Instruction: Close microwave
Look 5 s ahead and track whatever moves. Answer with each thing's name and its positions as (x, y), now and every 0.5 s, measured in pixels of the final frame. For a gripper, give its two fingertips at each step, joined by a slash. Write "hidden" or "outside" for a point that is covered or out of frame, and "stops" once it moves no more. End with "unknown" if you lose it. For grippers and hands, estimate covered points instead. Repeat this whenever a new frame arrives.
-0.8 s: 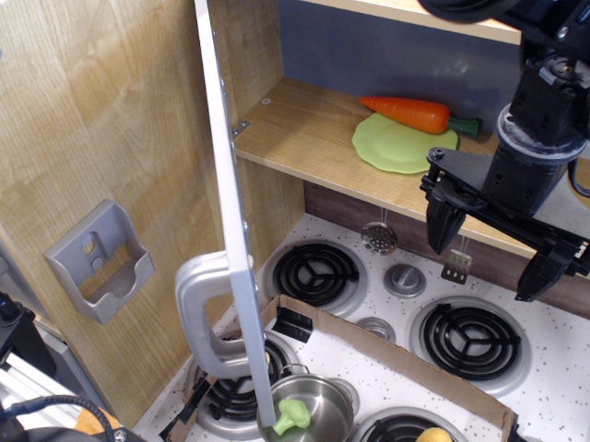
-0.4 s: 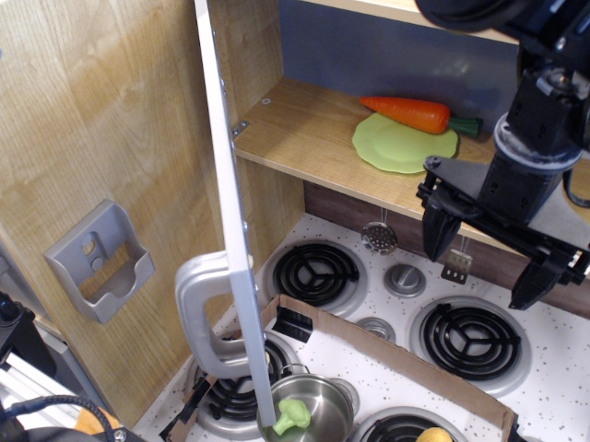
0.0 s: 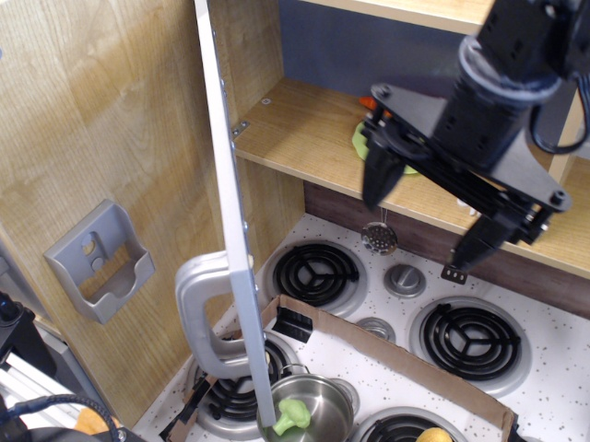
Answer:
grey microwave door: (230, 203) (230, 203) (230, 203) (230, 203) (250, 202) (281, 198) (336, 182) (369, 155) (386, 133) (392, 121) (392, 118)
black robot gripper: (370, 206)/(455, 267) (274, 189)/(352, 252) (178, 171)/(249, 237) (82, 154)/(145, 222) (116, 157)/(173, 219) (186, 163)/(240, 219) (267, 177)/(324, 230) (334, 153)/(392, 203) (380, 129)/(436, 179) (399, 111)/(452, 163) (402, 120)/(457, 172)

